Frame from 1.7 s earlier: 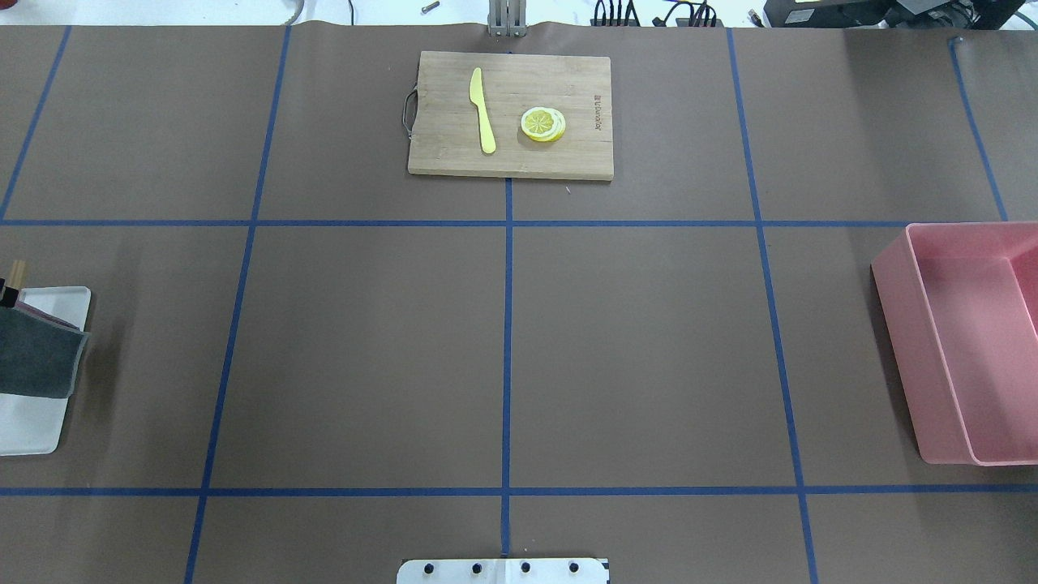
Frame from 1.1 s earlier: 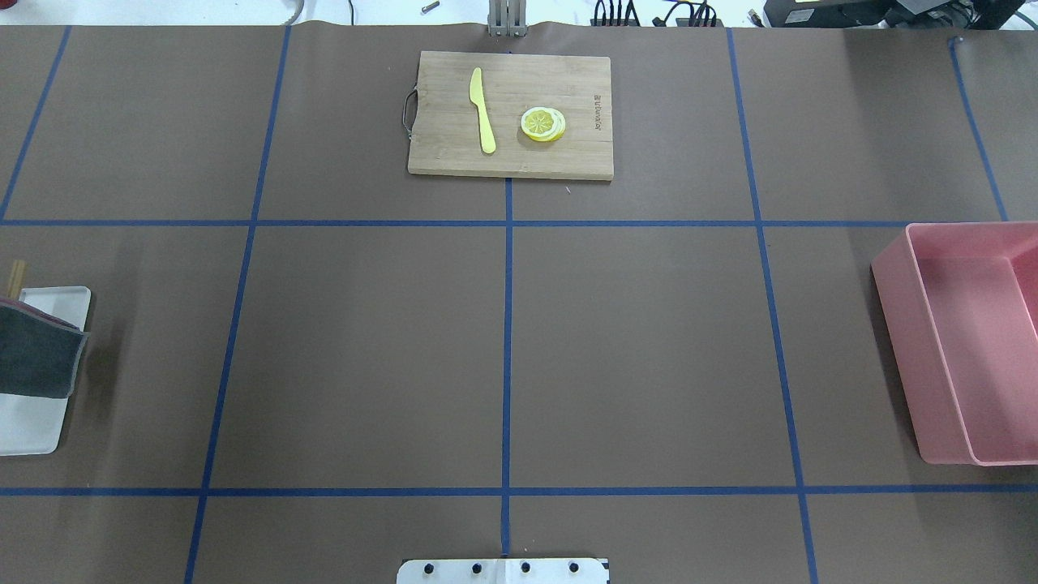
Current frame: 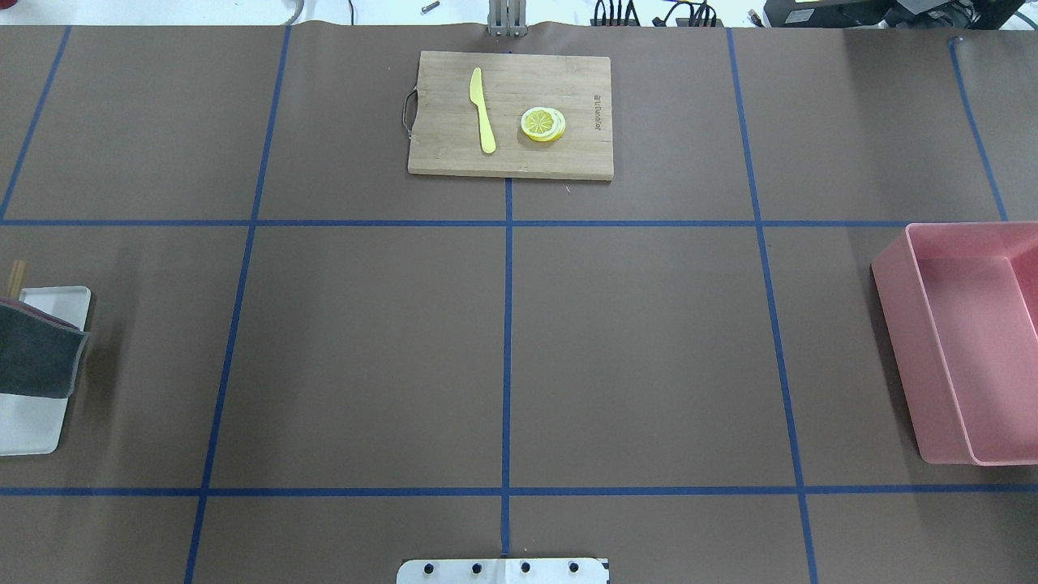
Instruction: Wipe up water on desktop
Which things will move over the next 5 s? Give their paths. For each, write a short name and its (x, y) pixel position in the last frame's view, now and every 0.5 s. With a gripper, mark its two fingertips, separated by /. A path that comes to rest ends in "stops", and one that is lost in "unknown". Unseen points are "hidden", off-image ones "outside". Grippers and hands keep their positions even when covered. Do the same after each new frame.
dark gray cloth: (34, 350) (34, 350) (34, 350) (34, 350) (34, 350) (34, 350) (34, 350) (31, 358) (36, 308) (180, 262) (327, 218)
robot's left gripper: outside outside outside outside outside outside outside outside outside (105, 202)/(105, 201) (298, 192)/(298, 192)
robot's right gripper: outside outside outside outside outside outside outside outside outside (926, 273)/(979, 264) (734, 271)/(792, 264)

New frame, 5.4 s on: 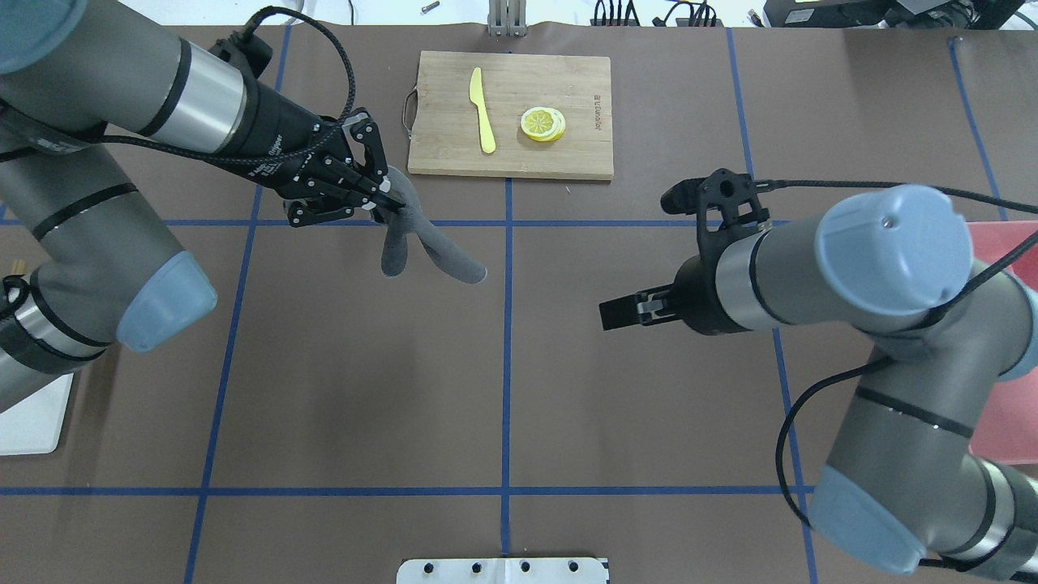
dark gray cloth: (422, 234) (474, 261) (503, 295) (513, 324) (517, 339) (519, 342) (519, 339) (570, 337) (694, 375) (740, 391) (672, 404)
robot's left gripper: (395, 205)/(396, 205) (457, 230)/(457, 229) (486, 263)/(486, 263) (505, 296)/(505, 296) (520, 318)/(520, 317) (519, 319)/(520, 319) (518, 320)/(519, 319) (477, 295)/(501, 263) (386, 236)/(433, 161) (361, 221)/(405, 146) (285, 212)/(332, 141)
robot's right gripper: (608, 322)/(671, 310) (545, 370)/(610, 350) (509, 367)/(574, 345) (497, 368)/(560, 343) (490, 375)/(554, 350) (506, 367)/(529, 360) (517, 366)/(519, 365) (556, 370)/(558, 369) (681, 392)/(683, 391) (728, 411)/(730, 411) (581, 441)/(583, 440)

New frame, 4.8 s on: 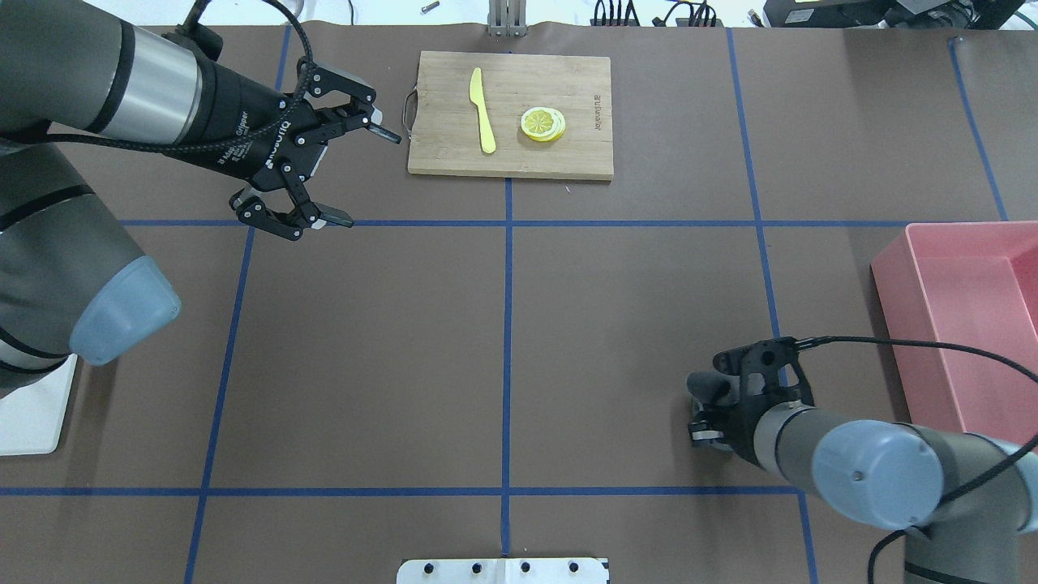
dark gray cloth: (714, 401) (582, 411) (647, 403) (736, 393) (643, 394) (606, 384) (671, 374) (724, 358) (759, 334) (794, 310) (841, 295)
robot's left gripper: (325, 215)/(370, 142) (197, 195)/(247, 128) (122, 164)/(169, 97) (87, 142)/(132, 78) (76, 147)/(122, 84) (67, 150)/(113, 88) (56, 153)/(102, 92) (56, 153)/(102, 92) (57, 155)/(103, 95) (55, 153)/(101, 93) (48, 147)/(93, 85)
robot's right gripper: (632, 434)/(634, 433) (546, 437)/(548, 437) (717, 416)/(719, 415) (717, 412)/(719, 411) (584, 419)/(586, 419) (606, 401)/(608, 401) (727, 382)/(729, 382) (645, 389)/(647, 389) (605, 388)/(607, 387) (734, 356)/(737, 356) (889, 271)/(891, 271)

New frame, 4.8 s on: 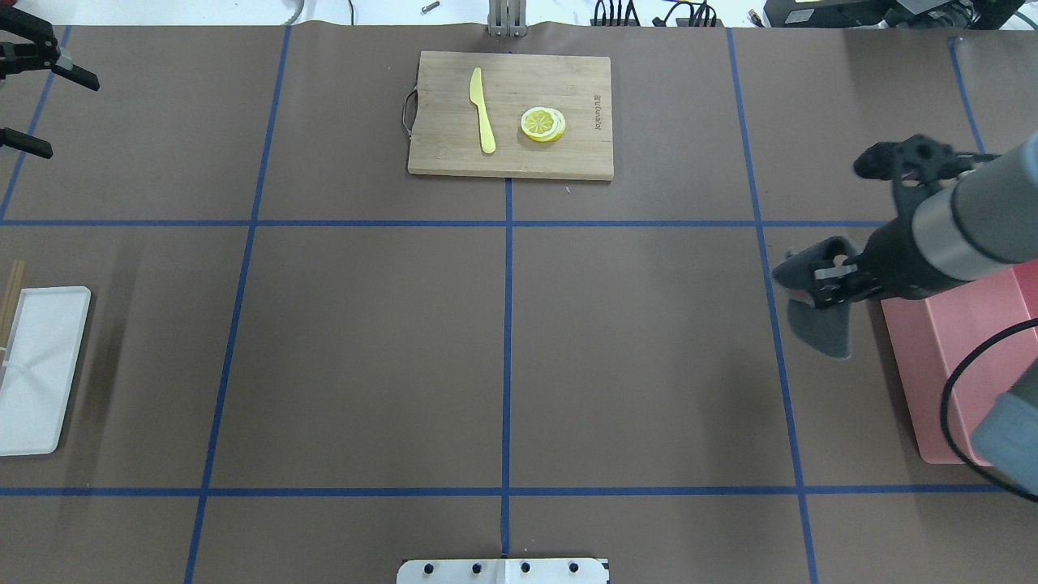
dark gray cloth: (817, 294) (891, 299) (965, 305) (983, 307) stops
robot's left gripper: (51, 149)/(96, 88) (44, 143)/(88, 81) (42, 141)/(87, 79) (38, 139)/(82, 76) outside/(29, 94) outside outside outside outside outside outside
robot's right gripper: (826, 301)/(828, 301) (1036, 248)/outside outside outside outside outside outside outside outside outside outside

